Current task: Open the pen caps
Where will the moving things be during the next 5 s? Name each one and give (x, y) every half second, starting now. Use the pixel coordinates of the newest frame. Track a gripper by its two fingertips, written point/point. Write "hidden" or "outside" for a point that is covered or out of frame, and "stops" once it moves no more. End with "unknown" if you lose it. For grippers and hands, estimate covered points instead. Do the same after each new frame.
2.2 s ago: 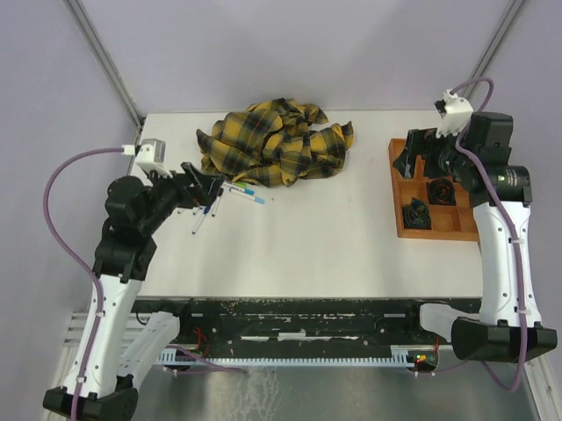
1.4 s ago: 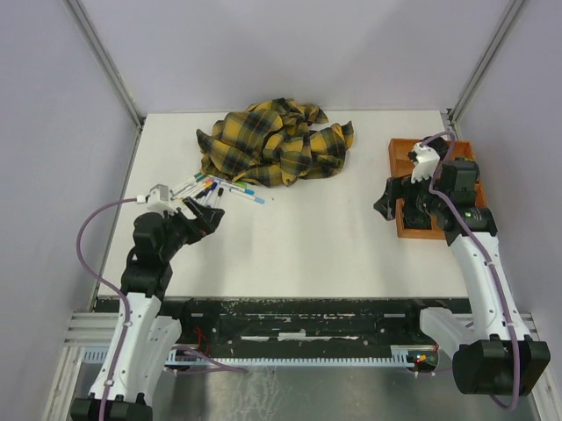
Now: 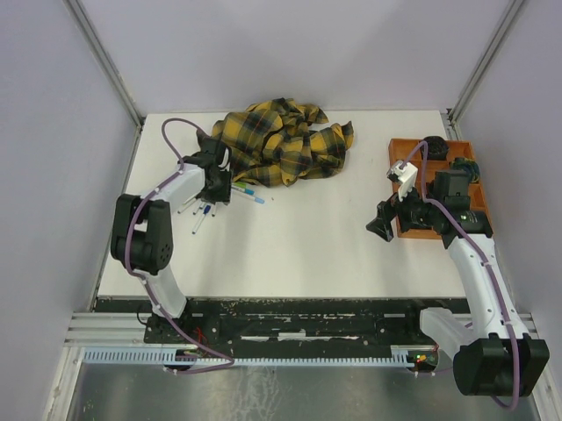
white pen body with black tip: (217, 203) (217, 203) (217, 203) (217, 203) (225, 206) (253, 217) (287, 229) (312, 228) (330, 226) (340, 230) (341, 233)
black pen cap: hidden hidden hidden hidden hidden (271, 209) (283, 213) (306, 212) (323, 210) (332, 215) (333, 218)
robot's left gripper: (215, 203)/(225, 203) (214, 206)/(220, 207) (214, 209)/(221, 209) (216, 210)/(220, 210) (221, 212)/(221, 212) (252, 211)/(252, 211) (288, 236)/(288, 236) (321, 233)/(321, 233) (338, 233)/(338, 233) (346, 238)/(346, 238) (346, 240)/(346, 240)
robot's right gripper: (368, 225)/(386, 206) (368, 225)/(386, 206) (368, 225)/(386, 206) (368, 225)/(386, 206) (365, 226)/(383, 207) (356, 226)/(367, 208) (345, 223)/(350, 211) (339, 227)/(340, 215) (337, 228)/(337, 219) (333, 228)/(333, 225) (332, 233)/(333, 230)

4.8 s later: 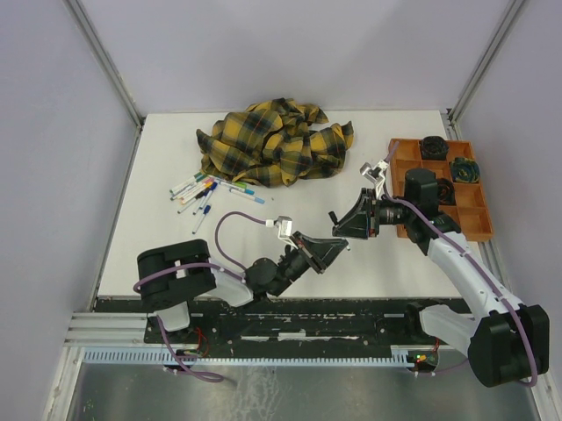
robot's left gripper: (346, 239)/(346, 239) (345, 241)/(346, 242) (342, 246)/(347, 250) (348, 246)/(350, 248) (350, 246)/(350, 246) (349, 245)/(349, 245) (348, 242)/(348, 242) (345, 242)/(349, 245) (325, 245)/(333, 253) (316, 214)/(328, 221) (322, 219)/(335, 224)
robot's right gripper: (332, 232)/(333, 229) (333, 233)/(333, 232) (332, 234)/(332, 234) (332, 234)/(332, 234) (332, 235)/(332, 233) (332, 235)/(332, 233) (331, 236)/(331, 234) (331, 237)/(331, 236) (332, 239)/(332, 238) (334, 243)/(334, 242) (334, 244)/(334, 243)

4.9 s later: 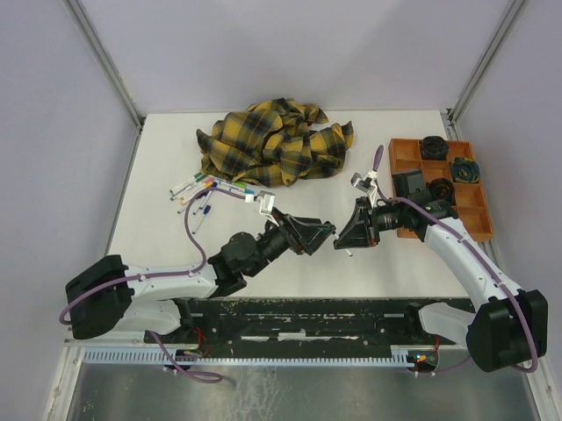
white pen body with black tip: (341, 240) (341, 240) (341, 240) (341, 239) (343, 238) (346, 235) (343, 238) (338, 242) (333, 247) (330, 251) (327, 254)
black pen cap: (330, 226) hidden hidden hidden hidden hidden hidden hidden hidden hidden (288, 205)
robot's left gripper: (321, 219)/(333, 225) (332, 222)/(338, 224) (336, 222)/(337, 222) (306, 178)/(307, 178) (282, 169)/(283, 169) (290, 194)/(292, 193) (290, 200)/(291, 200) (284, 205)/(286, 204) (284, 204)/(287, 203) (284, 204)/(290, 201) (278, 199)/(285, 195)
robot's right gripper: (334, 244)/(334, 243) (334, 244)/(334, 243) (334, 244)/(334, 243) (333, 241)/(333, 240) (336, 239)/(336, 238) (343, 234)/(344, 234) (338, 240)/(339, 239) (333, 245)/(334, 244) (328, 252)/(329, 251) stops

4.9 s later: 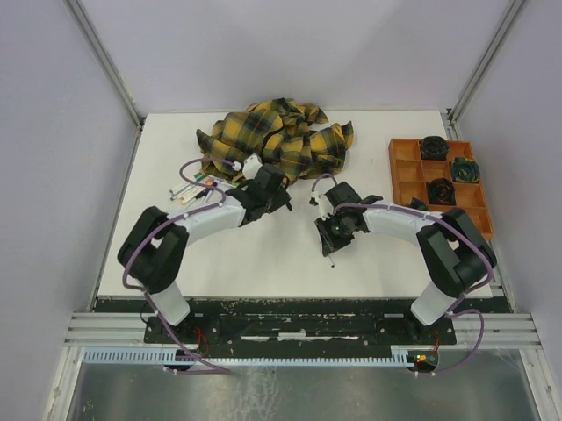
white pen body with blue tip: hidden hidden hidden (246, 196) hidden hidden (243, 196) (240, 207) (250, 222) (285, 237) (318, 265)
light blue pen cap: hidden (259, 200) (259, 200) (259, 200) (259, 200) (258, 202) (255, 206) (246, 221) (252, 237) (282, 254) (308, 281)
robot's left gripper: (279, 199)/(286, 195) (247, 220)/(260, 216) (237, 208)/(255, 199) (242, 196)/(259, 187) (241, 202)/(256, 194) (243, 204)/(255, 198) (246, 203)/(251, 201) (241, 214)/(241, 214) (248, 228)/(248, 228) (285, 243)/(285, 243) (317, 274)/(317, 274)
robot's right gripper: (325, 254)/(328, 251) (323, 252)/(330, 248) (335, 241)/(341, 231) (339, 243)/(344, 232) (339, 243)/(344, 233) (339, 243)/(344, 233) (339, 243)/(344, 233) (338, 244)/(344, 233) (336, 249)/(340, 238) (337, 259)/(337, 243) (344, 280)/(336, 256)

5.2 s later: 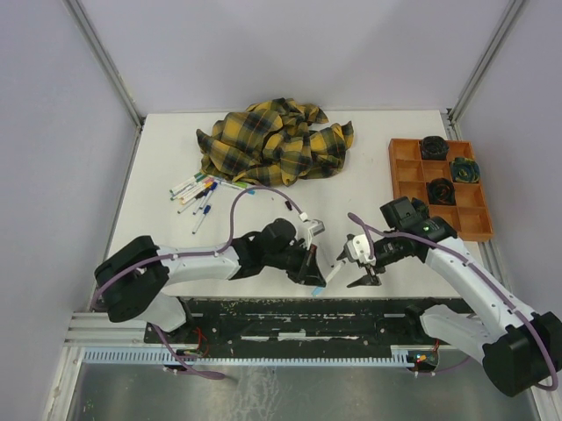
white pen body with blue tip: (330, 275) (341, 285) (344, 286) (345, 286) (343, 277) (338, 250) (334, 234) (334, 232) stops
light blue pen cap: (318, 290) (326, 297) (329, 296) (329, 296) (327, 283) (320, 251) (316, 230) (316, 227) (316, 226) (295, 210) (258, 192)
robot's left gripper: (324, 284)/(324, 284) (335, 291)/(335, 291) (339, 291)/(339, 291) (337, 286)/(340, 290) (316, 256)/(323, 266) (294, 238)/(304, 243) (302, 227)/(310, 226) (315, 221)/(317, 219) (320, 221)/(320, 220) (311, 217)/(312, 217) (251, 179)/(251, 178)
robot's right gripper: (346, 285)/(337, 260) (349, 295)/(337, 276) (346, 289)/(341, 281) (345, 287)/(343, 284) (344, 279)/(342, 276) (338, 253)/(337, 250) (333, 237)/(333, 235) stops

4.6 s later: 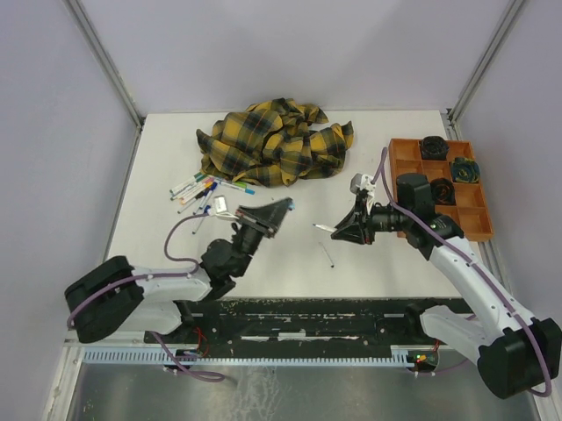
white pen body with blue tip: (332, 230) (333, 228) (336, 232) (338, 237) (339, 239) (339, 241) (337, 246) (335, 248) stops
light blue pen cap: (289, 205) (250, 189) (245, 205) (242, 222) (241, 225) (241, 226) (241, 226) (244, 227) (247, 228) (258, 224) hidden
robot's left gripper: (291, 199)/(291, 199) (247, 182)/(248, 181) (242, 212)/(243, 211) (240, 220)/(241, 219) (241, 220)/(241, 220) (241, 221)/(242, 220) (241, 221)/(242, 220) (244, 223)/(245, 222) (247, 224)/(247, 223) (260, 220)/(261, 219) (283, 201)/(285, 200)
robot's right gripper: (331, 234)/(332, 231) (333, 231)/(334, 229) (334, 240)/(337, 240) (336, 240)/(338, 240) (336, 242)/(338, 242) (335, 244)/(339, 243) (336, 246)/(341, 245) (335, 246)/(340, 245) (333, 248)/(336, 247) (331, 245)/(338, 243) (340, 227)/(348, 223)

